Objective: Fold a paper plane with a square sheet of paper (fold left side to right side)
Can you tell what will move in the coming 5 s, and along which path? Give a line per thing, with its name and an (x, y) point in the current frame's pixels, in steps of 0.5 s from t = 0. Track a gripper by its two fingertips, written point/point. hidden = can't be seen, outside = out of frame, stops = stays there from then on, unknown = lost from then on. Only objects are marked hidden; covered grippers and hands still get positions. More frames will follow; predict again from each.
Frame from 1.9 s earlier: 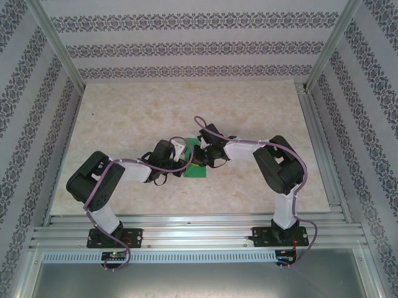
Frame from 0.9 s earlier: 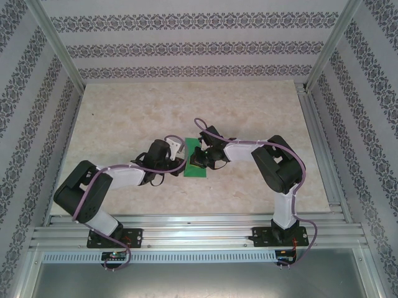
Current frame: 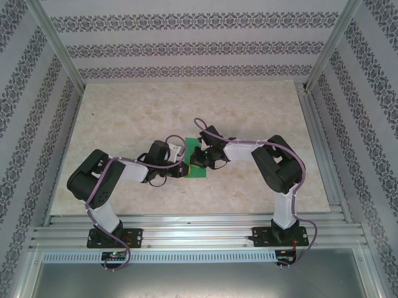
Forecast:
robot's right gripper: (191, 165)/(191, 165) (191, 165)/(191, 165) (190, 164)/(192, 165) (195, 153)/(195, 153) (192, 165)/(192, 165) (193, 166)/(193, 166) (204, 156)/(204, 156) (203, 146)/(203, 146) (194, 164)/(194, 164) (193, 167)/(193, 167) (199, 162)/(199, 162)

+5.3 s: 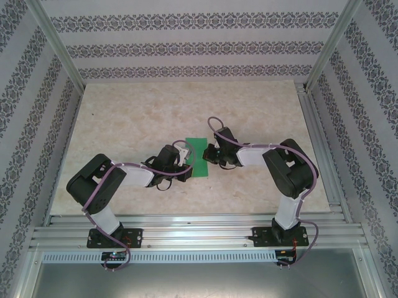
robot's left gripper: (191, 173)/(191, 173) (191, 173)/(191, 173) (190, 174)/(190, 174) (191, 173)/(191, 173) (193, 171)/(193, 171) (195, 172)/(195, 172) (193, 174)/(193, 174) (187, 180)/(188, 181) (181, 187)/(182, 187) (175, 167)/(181, 166) (180, 166)/(184, 164)
robot's right gripper: (205, 157)/(205, 157) (202, 154)/(202, 154) (197, 161)/(197, 161) (197, 162)/(197, 162) (196, 162)/(196, 162) (196, 162)/(196, 162) (195, 163)/(195, 163) (194, 165)/(194, 165) (194, 164)/(194, 164) (198, 149)/(203, 150) (200, 155)/(207, 156)

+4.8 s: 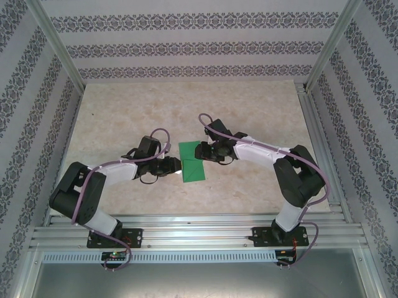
green paper sheet: (192, 161) (192, 161) (192, 161) (192, 160) (192, 160) (192, 160) (198, 142) (197, 140) (198, 134) (195, 130) (192, 149)
robot's left gripper: (177, 170)/(182, 168) (185, 160)/(188, 159) (188, 163)/(188, 163) (190, 157)/(190, 157) (189, 157)/(189, 157) (185, 159)/(188, 158) (171, 154)/(180, 145) (190, 149)/(195, 140) (196, 146)/(196, 145) (192, 142)/(192, 142) (185, 157)/(185, 157)
robot's right gripper: (197, 156)/(205, 157) (205, 157)/(214, 159) (205, 160)/(213, 162) (199, 155)/(204, 160) (194, 156)/(197, 161) (196, 158)/(196, 158) (202, 139)/(202, 139) (201, 135)/(201, 135) (202, 134)/(203, 136) (245, 136)/(251, 140) (264, 153)/(273, 158)

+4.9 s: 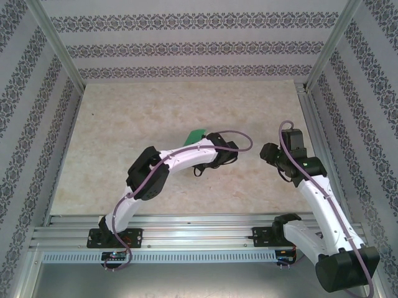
green paper sheet: (192, 148) (192, 155) (192, 159) (192, 159) (192, 159) (192, 159) (193, 159) stops
robot's left gripper: (184, 156)/(185, 157) (189, 163)/(198, 171) (169, 154)/(185, 155) (166, 161)/(179, 157) (170, 166)/(182, 162) (174, 165)/(184, 161) (182, 167)/(187, 165) (184, 164)/(185, 163) (189, 163)/(189, 163) stops
robot's right gripper: (265, 151)/(273, 155) (268, 156)/(279, 161) (238, 154)/(246, 157) (194, 148)/(200, 151) (196, 149)/(202, 152) (197, 149)/(203, 152) (197, 149)/(203, 151) (199, 146)/(206, 149) (191, 170)/(200, 167) (185, 177)/(194, 171) (182, 173)/(188, 168)

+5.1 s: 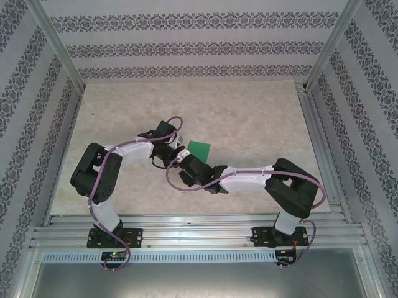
robot's left gripper: (188, 165)/(189, 165) (187, 166)/(189, 165) (175, 157)/(187, 152) (179, 163)/(186, 161) (188, 160)/(191, 159) (193, 161)/(195, 161) (194, 162)/(196, 161) (195, 162)/(199, 161) (195, 162)/(199, 161) (195, 164)/(199, 163) (197, 166)/(200, 165)
robot's right gripper: (183, 172)/(188, 169) (185, 170)/(185, 170) (192, 165)/(192, 165) (197, 161)/(197, 161) (197, 164)/(197, 164) (198, 165)/(198, 165) (199, 164)/(199, 164) (201, 164)/(201, 164) (201, 163)/(201, 163) (201, 164)/(203, 163) (204, 159)/(209, 159)

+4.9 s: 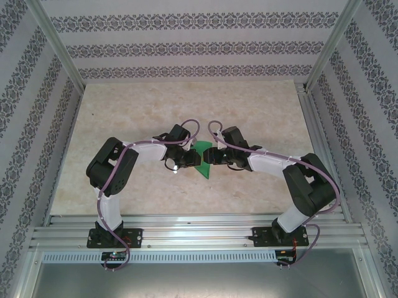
robot's right gripper: (203, 158)/(209, 158) (205, 165)/(207, 166) (205, 166)/(207, 167) (205, 166)/(207, 167) (205, 166)/(207, 167) (206, 164)/(209, 165) (200, 167)/(200, 167) (201, 170)/(201, 170) (205, 176)/(205, 176) (208, 176)/(208, 176) (204, 177)/(204, 177)

